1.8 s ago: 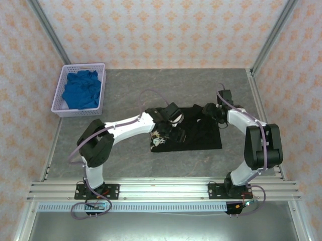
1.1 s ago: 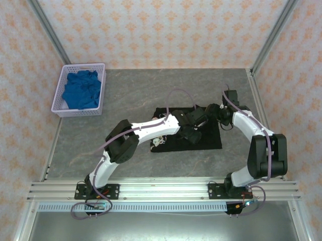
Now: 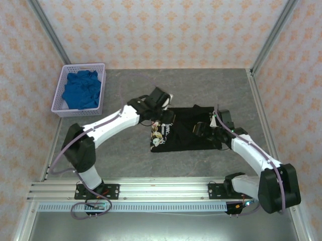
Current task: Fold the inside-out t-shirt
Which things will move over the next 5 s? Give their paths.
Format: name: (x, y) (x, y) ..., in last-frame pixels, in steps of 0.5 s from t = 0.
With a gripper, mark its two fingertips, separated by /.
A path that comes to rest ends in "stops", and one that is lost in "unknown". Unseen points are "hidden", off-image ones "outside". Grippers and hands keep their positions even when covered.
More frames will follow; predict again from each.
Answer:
black floral-print t-shirt: (186, 129) (186, 129) (187, 129) (188, 130) (188, 129) (190, 127) (192, 125) (192, 125) (191, 124) (170, 131) (170, 131)
robot's left gripper: (167, 117)/(172, 119) (165, 118)/(171, 120) (166, 122)/(172, 123) (167, 129)/(174, 132) (166, 127)/(174, 130) (168, 130)/(176, 133) (179, 139)/(186, 144) (171, 121)/(179, 125) (166, 133)/(173, 136) (169, 135)/(176, 139) (148, 108)/(158, 107)
robot's right gripper: (196, 130)/(205, 134) (196, 132)/(197, 132) (217, 133)/(218, 133) (221, 134)/(228, 139) (205, 110)/(213, 115) (210, 108)/(210, 108) (214, 102)/(217, 103) (213, 114)/(222, 117) (204, 119)/(209, 121) (185, 104)/(193, 106) (189, 114)/(199, 117)

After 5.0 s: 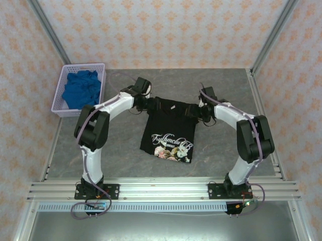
black floral-print t-shirt: (170, 131) (170, 131) (170, 131) (170, 126) (169, 123) (168, 121) (167, 118) (167, 118) (167, 118) (166, 107) (168, 73)
robot's left gripper: (148, 108)/(158, 107) (154, 111)/(161, 110) (160, 107)/(160, 107) (159, 98)/(159, 98) (158, 90)/(158, 90) (146, 91)/(153, 90) (147, 90)/(157, 89) (153, 97)/(159, 97) (156, 98)/(157, 98) (153, 90)/(154, 89) (153, 56)/(153, 56)
robot's right gripper: (189, 114)/(199, 117) (187, 114)/(191, 116) (189, 111)/(189, 111) (190, 104)/(190, 104) (191, 101)/(191, 101) (191, 98)/(196, 102) (187, 99)/(196, 103) (185, 100)/(191, 102) (184, 100)/(185, 100) (185, 94)/(185, 94) (185, 58)/(185, 58)

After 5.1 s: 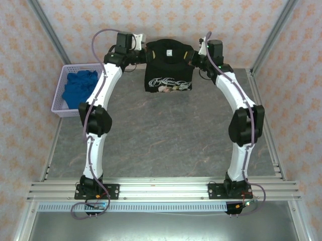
black floral-print t-shirt: (169, 66) (169, 107) (171, 113) (169, 78) (171, 93) (172, 117) (173, 124) stops
robot's left gripper: (152, 55)/(153, 55) (157, 102)/(157, 102) (157, 95)/(158, 95) (152, 57)/(153, 57) (157, 86)/(158, 87) (157, 116)/(158, 117) (155, 122)/(156, 123) (153, 116)/(153, 116) (145, 116)/(153, 117) (148, 114)/(159, 115) (156, 115)/(165, 116)
robot's right gripper: (185, 56)/(186, 56) (186, 104)/(187, 104) (191, 97)/(192, 97) (189, 59)/(189, 59) (182, 87)/(182, 87) (186, 114)/(187, 114) (192, 116)/(192, 116) (187, 111)/(188, 111) (191, 110)/(197, 111) (186, 110)/(195, 110) (189, 113)/(196, 115)

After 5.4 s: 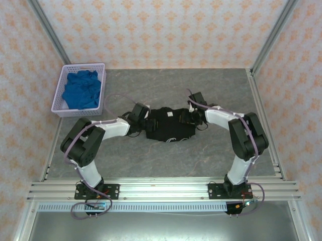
black floral-print t-shirt: (171, 125) (171, 125) (172, 126) (171, 126) (172, 126) (171, 125) (170, 125) (170, 125) (171, 126) (168, 123) (197, 107)
robot's left gripper: (146, 124)/(155, 125) (144, 119)/(153, 119) (153, 131)/(162, 132) (141, 115)/(151, 113) (153, 121)/(156, 120) (158, 114)/(158, 114) (151, 120)/(152, 119) (143, 119)/(152, 118) (151, 132)/(159, 132) (147, 127)/(156, 126) (138, 116)/(148, 115)
robot's right gripper: (183, 120)/(189, 120) (188, 114)/(196, 115) (190, 129)/(193, 130) (194, 113)/(204, 117) (188, 117)/(190, 118) (186, 113)/(186, 114) (187, 118)/(188, 119) (190, 111)/(197, 114) (184, 122)/(196, 126) (183, 120)/(184, 121) (215, 103)/(216, 103)

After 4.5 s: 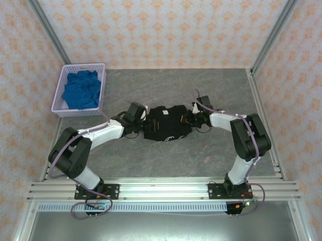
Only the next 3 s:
black floral-print t-shirt: (168, 123) (197, 107) (221, 99) (225, 97) stops
robot's left gripper: (147, 127)/(156, 126) (138, 116)/(148, 115) (138, 116)/(148, 115) (136, 116)/(146, 115) (108, 109)/(127, 106) (94, 111)/(112, 109) (96, 115)/(113, 113)
robot's right gripper: (183, 120)/(184, 121) (214, 103)/(215, 104) (238, 94)/(239, 94) (242, 89)/(253, 90) (228, 100)/(247, 106) (225, 114)/(242, 120) (222, 111)/(238, 117)

